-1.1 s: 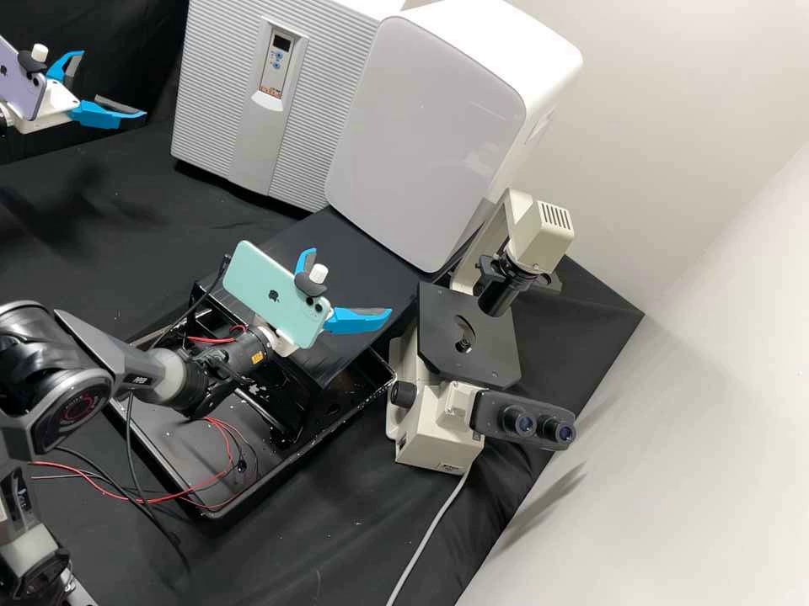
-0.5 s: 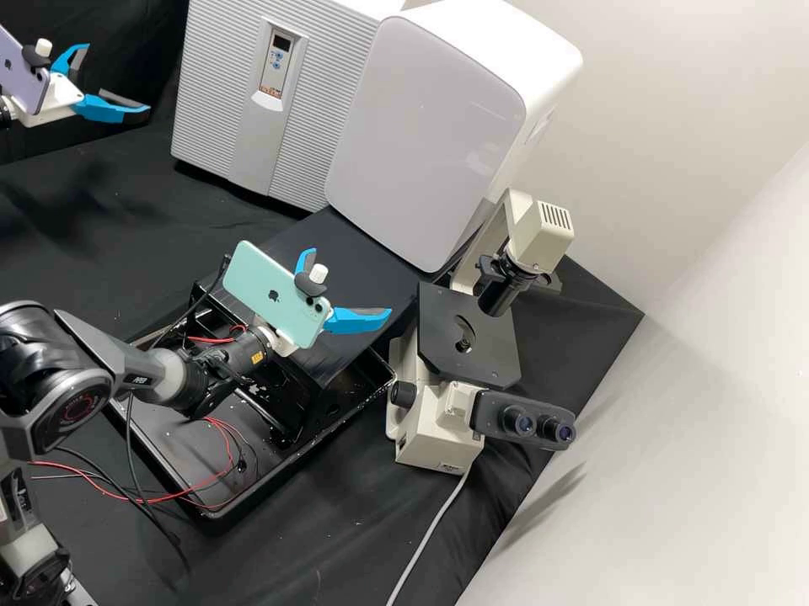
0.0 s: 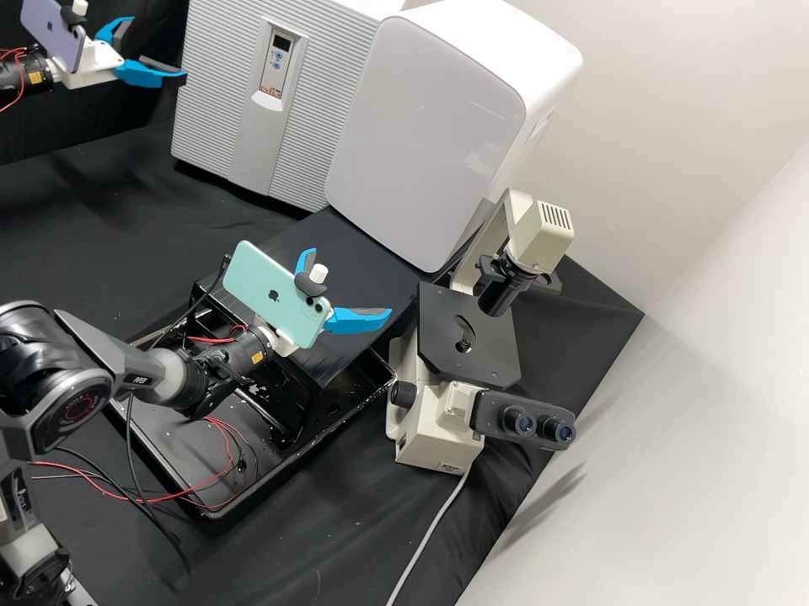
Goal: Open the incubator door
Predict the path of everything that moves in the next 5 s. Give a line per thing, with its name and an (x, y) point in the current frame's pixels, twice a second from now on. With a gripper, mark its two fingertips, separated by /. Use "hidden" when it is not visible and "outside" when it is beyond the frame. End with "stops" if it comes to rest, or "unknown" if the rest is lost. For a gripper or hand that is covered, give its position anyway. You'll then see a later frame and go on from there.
left gripper: (187, 73)/(134, 18) (202, 79)/(153, 22) (217, 84)/(172, 27) (230, 88)/(187, 30) (231, 90)/(188, 32) (229, 93)/(188, 35) (229, 93)/(189, 38) (226, 85)/(190, 40) (220, 77)/(192, 44) (209, 81)/(188, 54) (199, 96)/(185, 73)

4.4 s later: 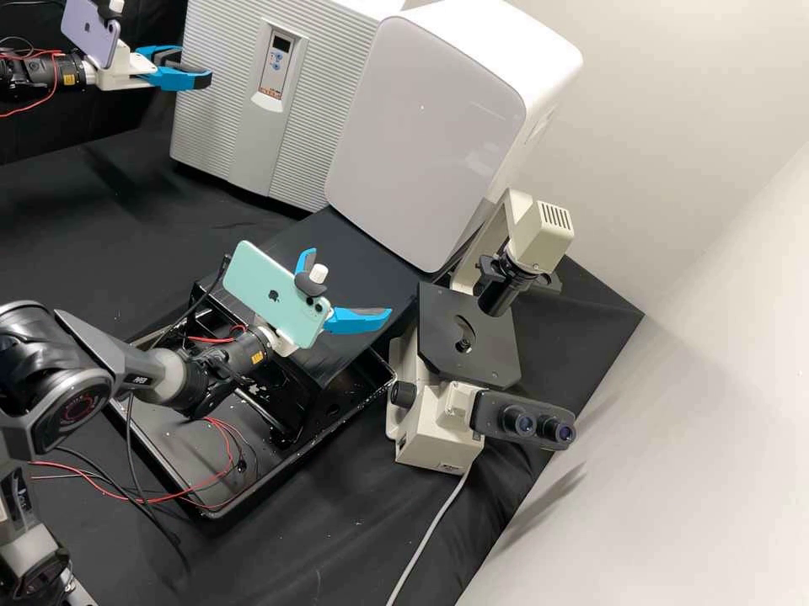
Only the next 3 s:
white ribbed incubator door: (265, 98) (270, 105) (274, 112) (278, 119) (287, 125) (296, 132) (301, 136)
left gripper: (211, 78)/(188, 50) (201, 93)/(186, 69) (191, 108)/(183, 88) (181, 122)/(181, 107) (156, 90)/(145, 70) (132, 58)/(109, 33) (118, 39)/(87, 11)

